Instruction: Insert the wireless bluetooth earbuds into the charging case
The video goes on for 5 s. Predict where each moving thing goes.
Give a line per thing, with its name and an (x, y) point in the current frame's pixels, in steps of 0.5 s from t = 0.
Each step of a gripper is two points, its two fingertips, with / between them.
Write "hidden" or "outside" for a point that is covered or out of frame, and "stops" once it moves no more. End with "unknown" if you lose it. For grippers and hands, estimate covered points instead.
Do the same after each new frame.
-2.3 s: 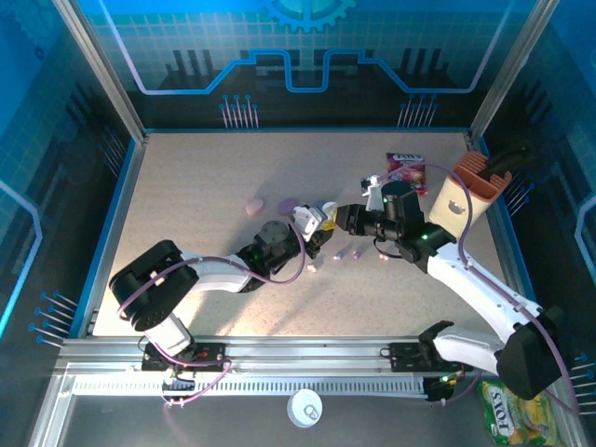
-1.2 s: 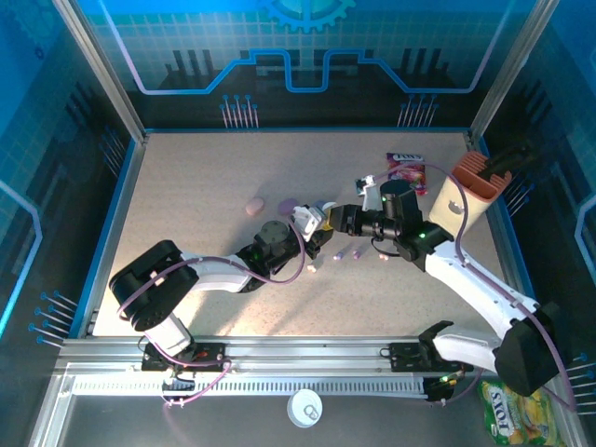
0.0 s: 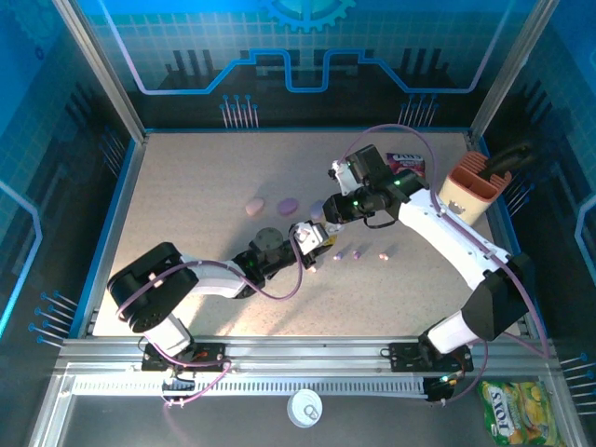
white charging case: (333, 227) (333, 232) (331, 239) (327, 249) (329, 250) (344, 228) (354, 216) (356, 228) (359, 232) stops
robot's left gripper: (331, 230)/(334, 235) (331, 232)/(334, 237) (330, 254)/(331, 259) (329, 262)/(329, 268) (329, 260)/(329, 266) (323, 239)/(330, 273) (285, 219)/(306, 241) (256, 213)/(285, 224) (264, 204)/(289, 221) (278, 197)/(296, 214) (281, 208)/(291, 217)
robot's right gripper: (328, 215)/(335, 213) (337, 223)/(344, 220) (347, 256)/(355, 234) (335, 265)/(335, 248) (334, 263)/(334, 254) (340, 249)/(341, 245) (356, 215)/(359, 215) (357, 226)/(361, 228) (359, 216)/(375, 220) (360, 222)/(381, 221) (361, 224)/(382, 223)

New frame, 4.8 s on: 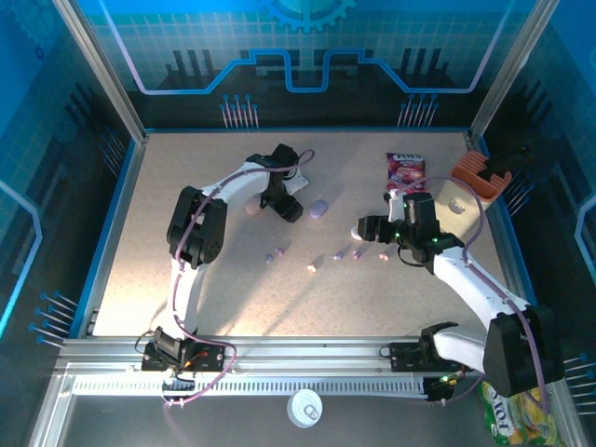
purple charging case: hidden hidden hidden (296, 223) (303, 229) (309, 226) (314, 219) (320, 211) (321, 203) stops
robot's left gripper: (278, 204)/(293, 218) (283, 209)/(290, 215) (281, 217)/(288, 223) (297, 230)/(302, 239) (302, 227)/(306, 238) (301, 221)/(308, 241) (295, 209)/(311, 238) (305, 204)/(316, 235) (319, 199)/(326, 225) (323, 197)/(329, 217) (324, 200)/(328, 214)
robot's right gripper: (361, 224)/(382, 222) (361, 224)/(381, 223) (347, 217)/(366, 217) (321, 213)/(337, 215) (308, 224)/(315, 225) (309, 224)/(312, 224) (323, 214)/(325, 216) (331, 207)/(331, 210) (333, 198)/(332, 201) stops

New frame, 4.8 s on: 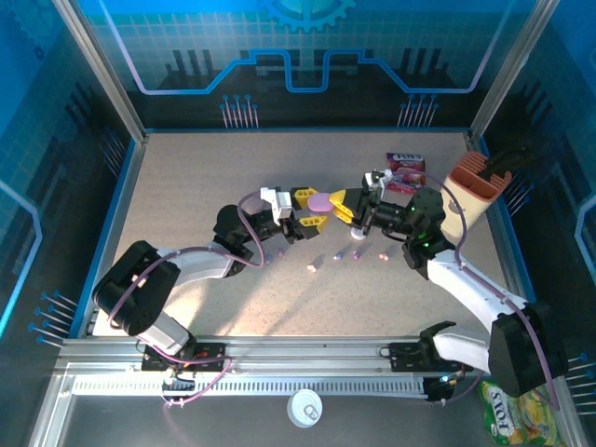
purple charging case: (320, 202) (322, 205) (320, 215) (319, 224) (316, 225) (316, 225) (313, 224) (309, 222) stops
robot's left gripper: (324, 198)/(328, 216) (325, 201)/(328, 214) (323, 212)/(326, 224) (322, 222)/(324, 234) (321, 225)/(323, 237) (319, 228)/(321, 240) (311, 221)/(313, 233) (310, 221)/(312, 233) (309, 224)/(311, 235) stops
robot's right gripper: (332, 199)/(331, 203) (332, 199)/(331, 205) (343, 195)/(351, 199) (316, 239)/(330, 212) (321, 226)/(339, 201) (329, 214)/(350, 191) (379, 213)/(397, 215) (357, 242)/(371, 249) (347, 246)/(360, 250) (344, 259)/(357, 262) (349, 251)/(363, 253)

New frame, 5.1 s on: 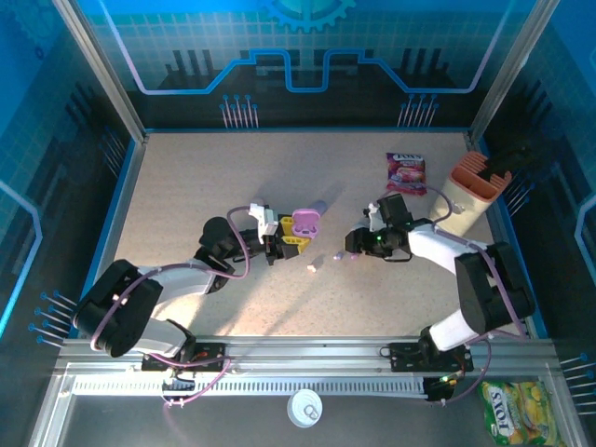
purple charging case: (305, 223) (304, 223) (298, 221) (287, 219) (285, 219) (283, 220) (275, 210) (267, 201) (259, 192) (264, 196) (269, 200)
robot's left gripper: (308, 227)/(309, 238) (307, 227)/(309, 238) (306, 226)/(308, 237) (287, 220)/(290, 231) (286, 223)/(289, 234) (285, 223)/(289, 234) (271, 206)/(278, 214) (259, 195)/(267, 202) (260, 197)/(268, 204) (262, 198)/(269, 205) (266, 202)/(273, 209)
robot's right gripper: (347, 247)/(361, 249) (342, 248)/(355, 251) (346, 257)/(359, 259) (341, 248)/(356, 248) (339, 253)/(351, 253) (341, 261)/(354, 262) (346, 255)/(361, 252) (346, 256)/(359, 253) (346, 261)/(357, 259) (347, 261)/(353, 259) (345, 260)/(352, 259)

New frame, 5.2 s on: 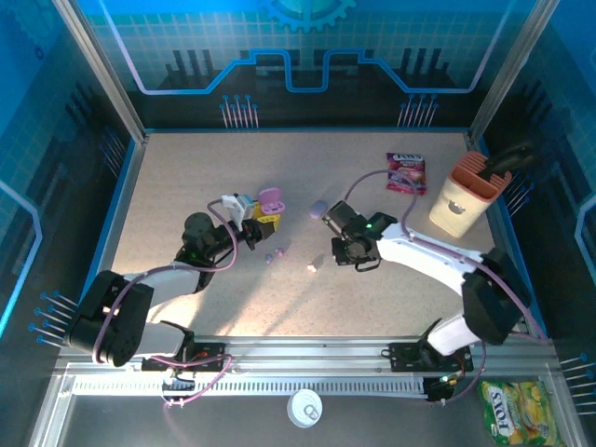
purple charging case: (271, 201) (287, 213) (304, 224) (314, 231) (314, 229) (309, 224) (275, 202) (266, 197) (263, 199) stops
purple earbud: hidden hidden hidden (315, 237) (313, 237) (311, 231) (280, 207) (271, 202) (269, 204) stops
robot's left gripper: (272, 206)/(279, 215) (299, 223)/(303, 234) (313, 233)/(314, 244) (314, 236)/(316, 247) (314, 235)/(316, 245) (313, 231)/(314, 242) (275, 205)/(279, 214) (265, 200)/(270, 211) stops
robot's right gripper: (344, 255)/(350, 255) (338, 235)/(344, 234) (324, 232)/(328, 231) (318, 234)/(322, 232) (316, 234)/(321, 232) (321, 232)/(331, 226) (321, 233)/(333, 230) (287, 237)/(298, 238) (275, 245)/(283, 246) (277, 248)/(283, 248) (281, 253)/(285, 253)

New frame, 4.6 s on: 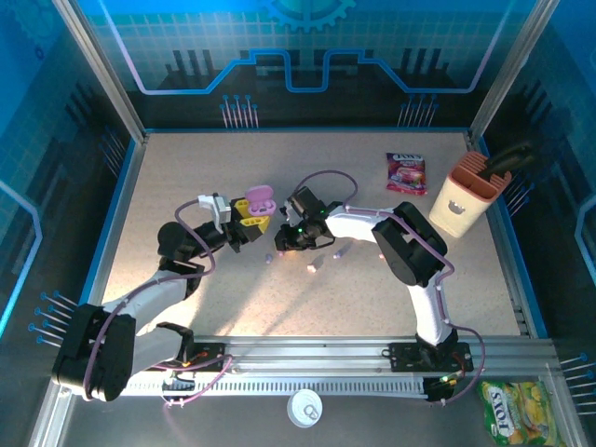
purple charging case: (261, 200) (262, 200) (262, 201) (263, 201) (263, 201) (266, 203) (271, 206) (272, 207) (275, 206) (259, 199) (249, 194)
purple earbud: (267, 206) (268, 206) (269, 207) (269, 207) (269, 207) (273, 209) (277, 211) (278, 212) (281, 211) (267, 203) (257, 198)
purple earbud: (280, 252) (283, 256) (283, 257) (283, 259) (287, 260) (333, 256) (356, 270) hidden hidden hidden hidden
robot's left gripper: (264, 204)/(268, 215) (265, 205)/(269, 215) (265, 205)/(270, 215) (265, 205)/(270, 215) (265, 205)/(270, 215) (269, 207)/(273, 217) (274, 209)/(278, 220) (276, 210)/(279, 221) (278, 210)/(281, 220) (268, 205)/(273, 214) (252, 198)/(258, 207)
robot's right gripper: (278, 249)/(283, 249) (284, 253)/(287, 253) (290, 251)/(299, 250) (279, 255)/(285, 254) (286, 255)/(288, 255) (331, 250)/(334, 250) (354, 263)/(360, 265) (346, 267)/(358, 269) (344, 275)/(358, 277) (347, 266)/(361, 260) (348, 273)/(354, 264)

